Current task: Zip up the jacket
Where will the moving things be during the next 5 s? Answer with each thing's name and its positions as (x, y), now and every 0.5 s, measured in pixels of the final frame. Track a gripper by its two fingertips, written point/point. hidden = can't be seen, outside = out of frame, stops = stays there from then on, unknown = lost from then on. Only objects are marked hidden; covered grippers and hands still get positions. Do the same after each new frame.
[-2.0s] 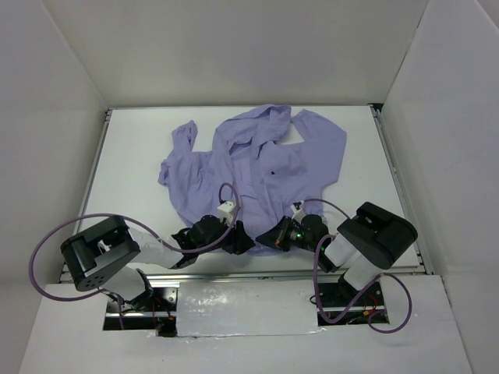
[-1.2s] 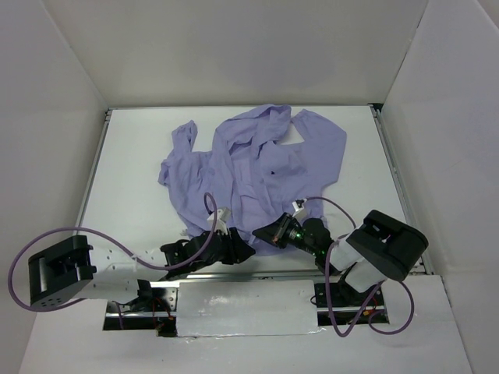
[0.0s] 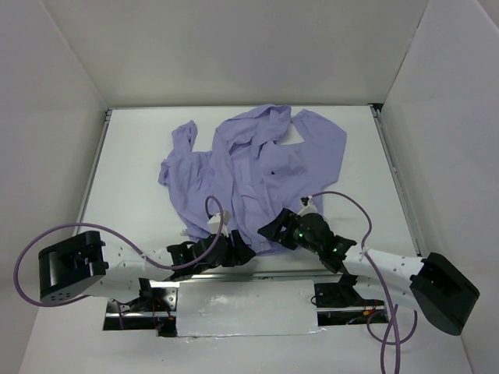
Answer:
lavender hooded jacket: (254, 176) (254, 177) (249, 182) (246, 183) stops
robot's left gripper: (242, 252)/(254, 252) (250, 254)/(260, 253) (233, 251)/(242, 248) (217, 258)/(225, 253) (214, 252)/(222, 247) (217, 256)/(223, 252) (220, 257)/(223, 254) (221, 256)/(222, 255) (218, 257)/(219, 256) (224, 249)/(224, 249) (223, 250)/(224, 249)
robot's right gripper: (259, 230)/(272, 236) (270, 246)/(270, 246) (249, 254)/(249, 254) (236, 249)/(236, 249) (229, 248)/(229, 248) (229, 250)/(229, 250) (230, 251)/(230, 251) (230, 251)/(230, 251) (231, 250)/(234, 251) (212, 243)/(221, 240) (221, 245)/(227, 240)

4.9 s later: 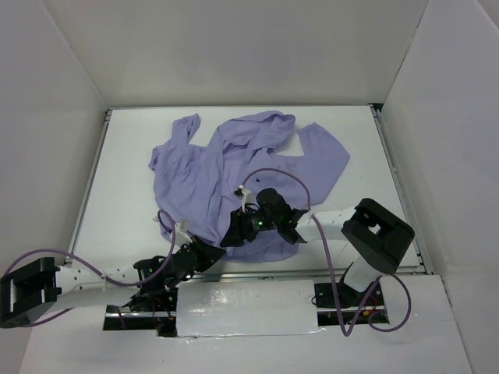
robot's left gripper: (223, 250)/(224, 249) (225, 249)/(226, 248) (225, 247)/(226, 246) (226, 247)/(226, 246) (225, 247)/(226, 246) (224, 247)/(225, 247) (224, 248)/(225, 247) (221, 248)/(222, 247) (224, 255)/(224, 255) (213, 257)/(217, 254) (211, 252)/(215, 249)
robot's right gripper: (221, 244)/(227, 240) (224, 248)/(229, 243) (222, 242)/(228, 237) (224, 239)/(227, 237) (226, 241)/(227, 239) (228, 240)/(228, 240) (227, 239)/(227, 239) (225, 237)/(225, 237) (227, 225)/(227, 225) (217, 239)/(217, 239) (213, 242)/(213, 242)

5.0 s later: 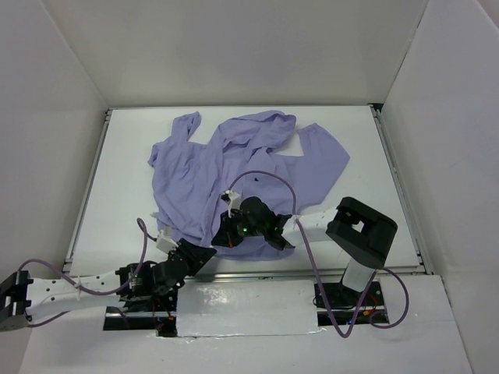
robot's right gripper: (212, 242)/(212, 242) (213, 238)/(213, 238) (213, 239)/(213, 239) (212, 238)/(212, 238) (212, 239)/(212, 239) (212, 239)/(212, 239) (212, 239)/(212, 239) (212, 239)/(212, 239) (213, 239)/(213, 239) (213, 232)/(213, 232) (213, 228)/(213, 228)

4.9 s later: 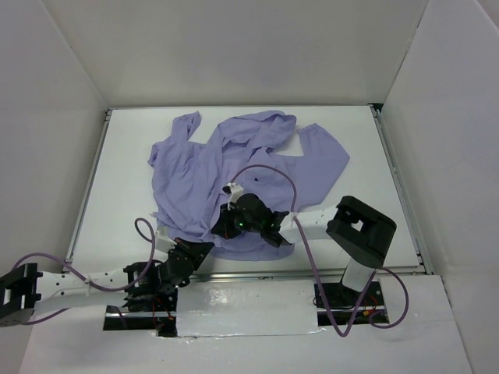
robot's left gripper: (212, 244)/(212, 244) (213, 244)/(213, 244) (211, 249)/(211, 249) (214, 247)/(214, 247) (217, 253)/(217, 253) (214, 256)/(214, 256) (214, 257)/(214, 257) (218, 256)/(218, 256) (216, 255)/(216, 255) (209, 263)/(217, 255) (195, 270)/(216, 258)
robot's right gripper: (214, 229)/(214, 229) (215, 229)/(215, 229) (217, 237)/(217, 237) (219, 231)/(219, 231) (239, 209)/(239, 209) (232, 199)/(232, 199) (239, 154)/(239, 154) (258, 107)/(258, 107) (254, 102)/(254, 102) (249, 113)/(249, 113) (245, 104)/(256, 106)

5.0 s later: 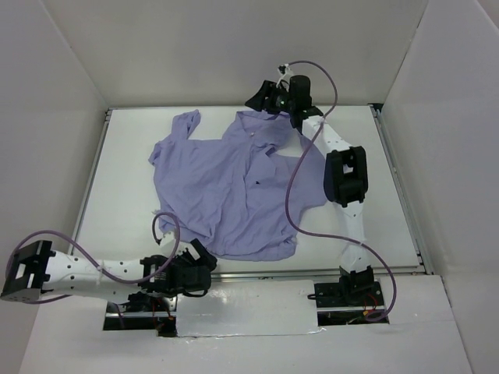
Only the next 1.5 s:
robot's left gripper: (193, 271)/(214, 258) (181, 211)/(205, 198) (96, 169)/(126, 152) (77, 207)/(108, 189)
robot's right gripper: (246, 104)/(257, 105) (289, 84)/(311, 87) (337, 181)/(361, 179) (348, 207)/(375, 208)

